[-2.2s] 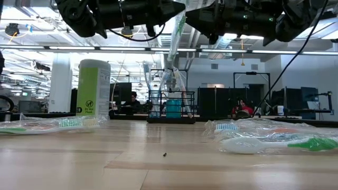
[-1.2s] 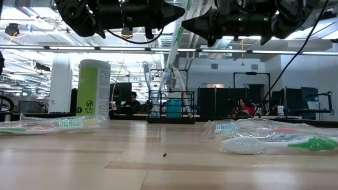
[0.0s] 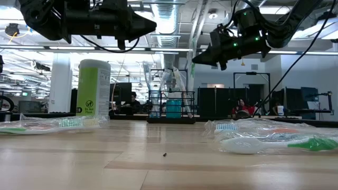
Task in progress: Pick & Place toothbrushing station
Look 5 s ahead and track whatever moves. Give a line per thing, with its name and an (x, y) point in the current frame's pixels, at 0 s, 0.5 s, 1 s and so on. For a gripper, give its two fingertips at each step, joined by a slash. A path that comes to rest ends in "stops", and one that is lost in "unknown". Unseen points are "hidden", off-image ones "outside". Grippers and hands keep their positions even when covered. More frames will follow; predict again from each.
wrapped green toothbrush: (191, 66) (189, 79) (187, 88) stops
robot's right gripper: (193, 61)/(193, 61) (187, 73)/(187, 73) (186, 85)/(187, 86) (186, 81)/(189, 84) (192, 72)/(195, 76) (205, 83)/(205, 86) (243, 103)/(237, 106) (261, 113)/(253, 114) (265, 117)/(257, 118) (270, 125)/(262, 125) (264, 125)/(264, 125)

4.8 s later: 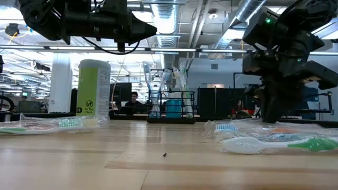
wrapped purple toothbrush: (271, 125) (264, 113) (229, 66) (198, 39) (183, 36) (167, 38) (164, 43) (160, 48) (155, 55) (153, 62) (154, 69)
robot's left gripper: (156, 32)/(157, 30) (156, 32)/(157, 30) (156, 32)/(157, 30) (156, 31)/(157, 28) (156, 26)/(158, 20) (156, 21)/(158, 13) (157, 19)/(157, 16) (156, 21)/(156, 20) (154, 34)/(154, 33) (153, 41)/(153, 41) (156, 46)/(156, 45)
robot's right gripper: (266, 125)/(264, 125) (257, 115)/(257, 115) (219, 56)/(219, 56) (192, 28)/(192, 28) (179, 25)/(179, 25) (162, 25)/(162, 25) (158, 27)/(158, 27) (159, 30)/(159, 31) (164, 39)/(165, 42) (165, 39)/(166, 42) (166, 43)/(167, 45)

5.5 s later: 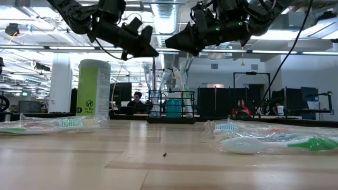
wrapped purple toothbrush: (154, 75) (155, 87) stops
robot's left gripper: (157, 55)/(157, 55) (159, 70)/(159, 69) (157, 73)/(160, 72) (156, 65)/(162, 62) (156, 53)/(161, 49) (150, 70)/(154, 68) (137, 85)/(141, 82) (108, 101)/(112, 101) (90, 112)/(94, 113) (92, 120)/(96, 120) (93, 122)/(98, 123)
robot's right gripper: (166, 42)/(166, 45) (166, 42)/(166, 45) (166, 43)/(166, 45) (166, 45)/(167, 48) (167, 46)/(167, 49) (168, 50)/(168, 53) (172, 58)/(171, 61) (177, 61)/(175, 65) stops

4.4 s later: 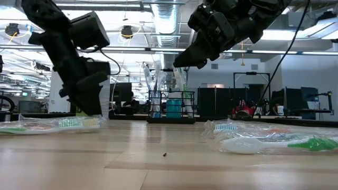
wrapped gray toothbrush: (66, 120) (66, 120) (67, 120) (84, 107) (125, 69) (136, 42) (146, 28) (154, 27) (155, 24) (155, 23) (161, 24)
robot's left gripper: (95, 117)/(100, 117) (95, 120)/(100, 120) (95, 126)/(96, 126) (114, 104)/(114, 104) (145, 57)/(146, 57) (153, 23)/(153, 23) (155, 1)/(155, 0) (168, 0)/outside outside outside outside
robot's right gripper: (177, 62)/(175, 65) (177, 62)/(175, 65) (177, 62)/(175, 65) (177, 62)/(175, 65) (171, 52)/(170, 55) (164, 36)/(164, 40) (161, 14)/(160, 19) (161, 18)/(161, 24) (161, 12)/(160, 22) (161, 10)/(161, 13) (161, 7)/(161, 10)

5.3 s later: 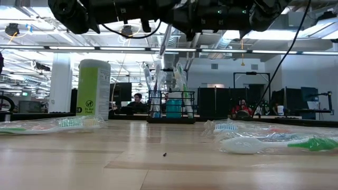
wrapped gray toothbrush: (169, 27) (170, 30) (173, 40) (178, 52) (186, 61) (193, 62) (192, 67) (190, 72) (189, 75) (187, 81) (185, 86)
robot's left gripper: outside (181, 5)/(182, 2) (164, 16)/(167, 11) (159, 31)/(161, 26) stops
robot's right gripper: (160, 17)/(160, 18) (161, 20)/(161, 20) (163, 27)/(163, 27) (170, 47)/(170, 47) (178, 61)/(178, 61) (186, 59)/(186, 59) (185, 63)/(185, 64) (183, 71)/(183, 71) (182, 75)/(182, 75) (179, 85)/(180, 86) (179, 82)/(180, 83)

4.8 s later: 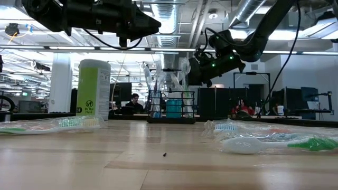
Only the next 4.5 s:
robot's right gripper: (180, 82)/(180, 83) (177, 78)/(180, 80) (182, 62)/(185, 65) (184, 51)/(186, 54) (193, 46)/(192, 51) (220, 57)/(216, 62) (246, 86)/(243, 90) (261, 109)/(259, 111) (263, 133)/(261, 134) (262, 134)/(262, 134)

